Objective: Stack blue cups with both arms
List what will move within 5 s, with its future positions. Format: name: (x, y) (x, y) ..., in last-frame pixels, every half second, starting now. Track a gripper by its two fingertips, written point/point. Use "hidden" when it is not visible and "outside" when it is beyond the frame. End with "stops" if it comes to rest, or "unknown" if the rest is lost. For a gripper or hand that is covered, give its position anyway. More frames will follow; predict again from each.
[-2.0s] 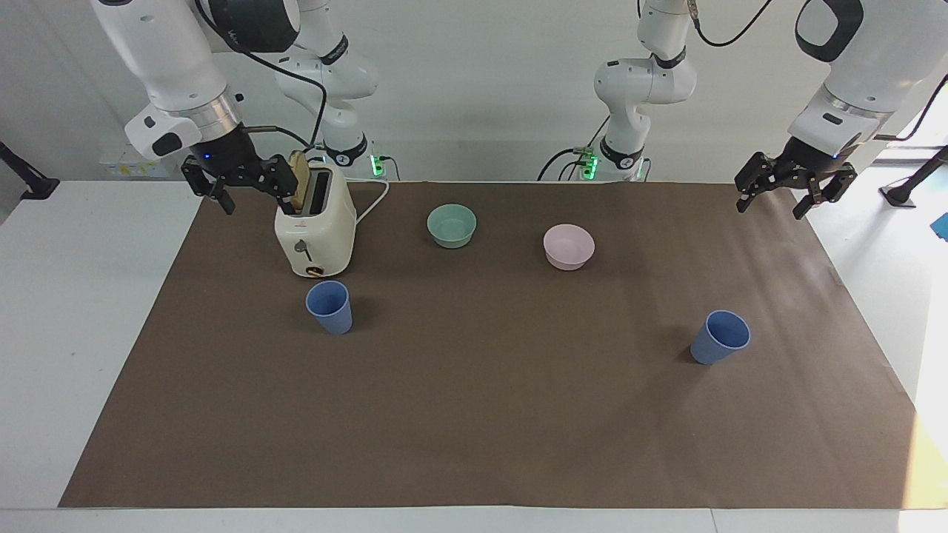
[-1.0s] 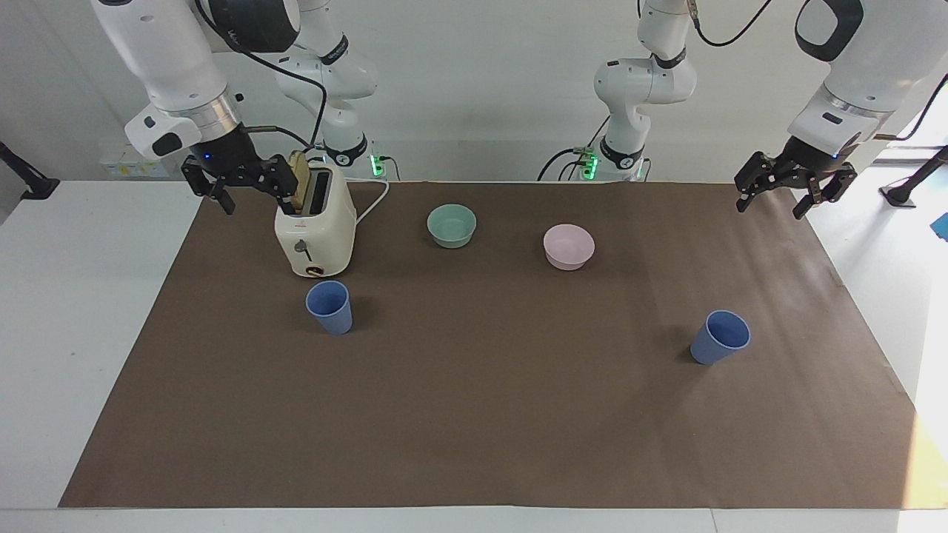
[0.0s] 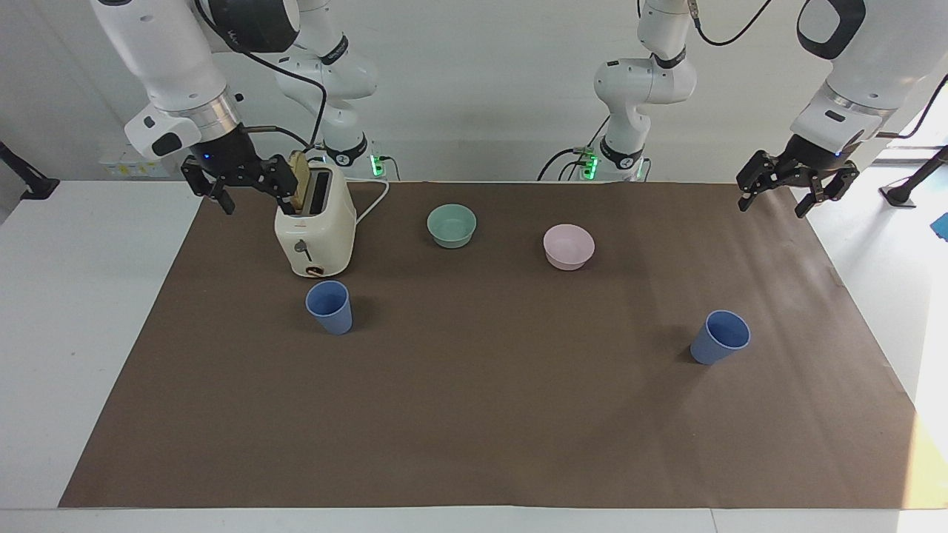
robot's left gripper: (746, 208)/(799, 213) (746, 208)/(799, 213) (745, 207)/(799, 213) (746, 207)/(799, 213) (746, 207)/(799, 212) (746, 206)/(799, 212) (746, 206)/(799, 212) (745, 202)/(799, 208) (757, 237)/(812, 242) (779, 291)/(832, 296) (764, 332)/(812, 337)

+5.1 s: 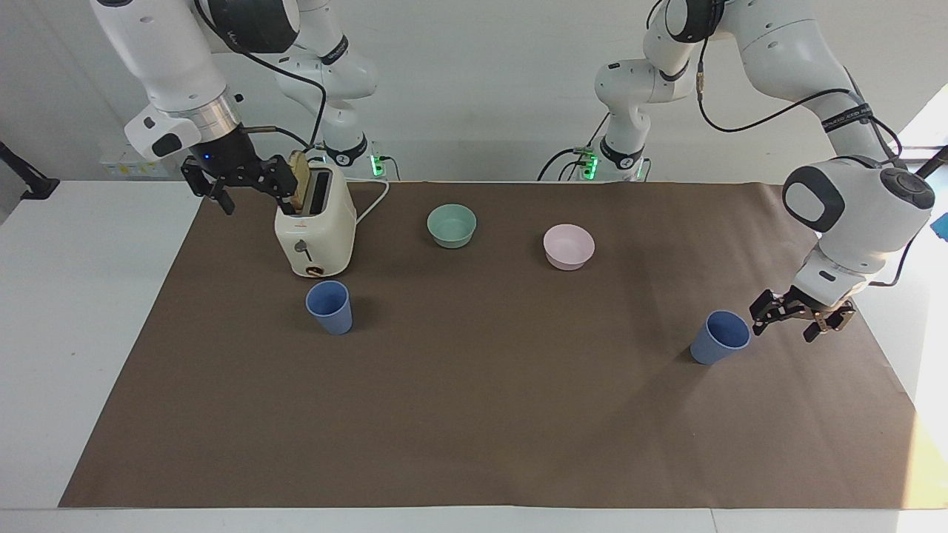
blue cup: (720, 338) (720, 338) (718, 337) (667, 330) (567, 316) (524, 308) stops
robot's left gripper: (761, 332)/(808, 338) (736, 329)/(778, 334) (738, 331)/(752, 332) (692, 327)/(694, 327) (579, 309)/(580, 309) (535, 303)/(547, 304) (557, 303)/(600, 304) (664, 267)/(712, 271) (740, 227)/(794, 233) (743, 215)/(798, 220) (742, 214)/(796, 219)
robot's right gripper: (233, 211)/(286, 211) (233, 211)/(286, 211) (233, 211)/(286, 211) (233, 211)/(286, 211) (233, 211)/(286, 211) (233, 211)/(286, 211) (233, 211)/(286, 211) (233, 211)/(286, 211) (233, 211)/(286, 211) (233, 211)/(286, 211) (245, 239)/(296, 239)

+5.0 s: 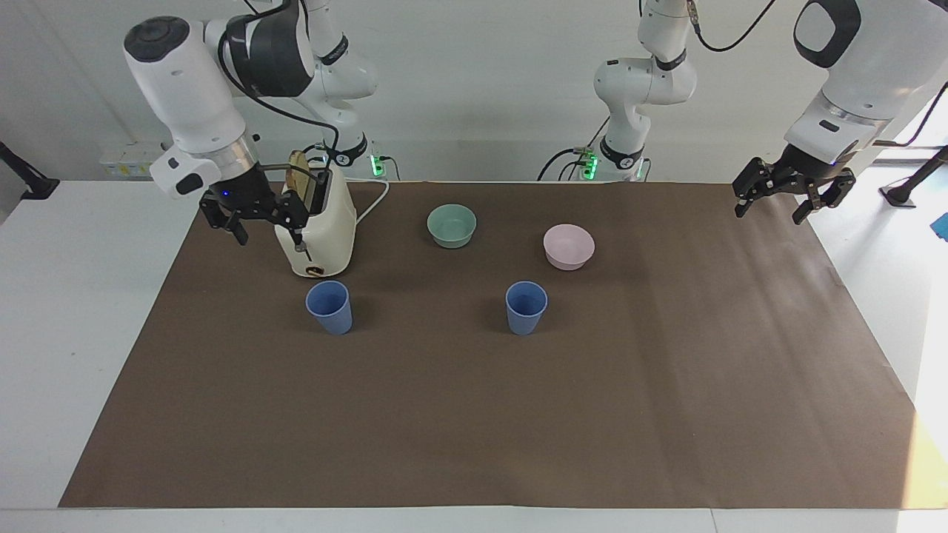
blue cup: (330, 306) (330, 306) (331, 307) (346, 304) (389, 286) (480, 256) (517, 255) (524, 270) (525, 275) (529, 287) (528, 293)
robot's right gripper: (247, 242)/(298, 242) (278, 294)/(322, 295) (301, 312)/(330, 311) (322, 312)/(323, 312) (365, 292)/(367, 292) (458, 256)/(459, 256) (495, 254)/(497, 254) (504, 270)/(506, 270) (504, 274)/(506, 274) (508, 287)/(510, 287) (505, 298)/(515, 298)

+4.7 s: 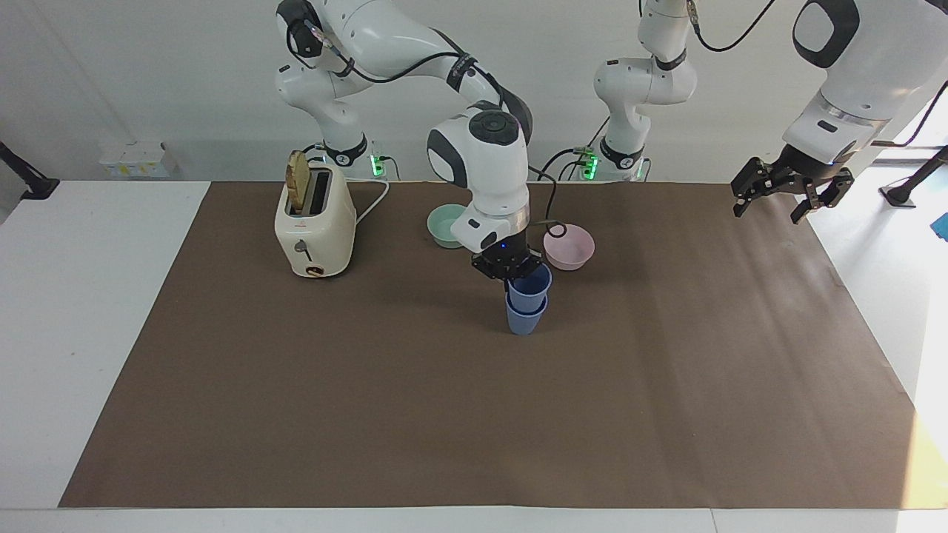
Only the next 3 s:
robot's right gripper: (508, 289)/(509, 289) (499, 297)/(522, 297) (450, 283)/(497, 286) (366, 231)/(419, 235) (306, 200)/(362, 204) (269, 214)/(325, 214) (272, 212)/(327, 211)

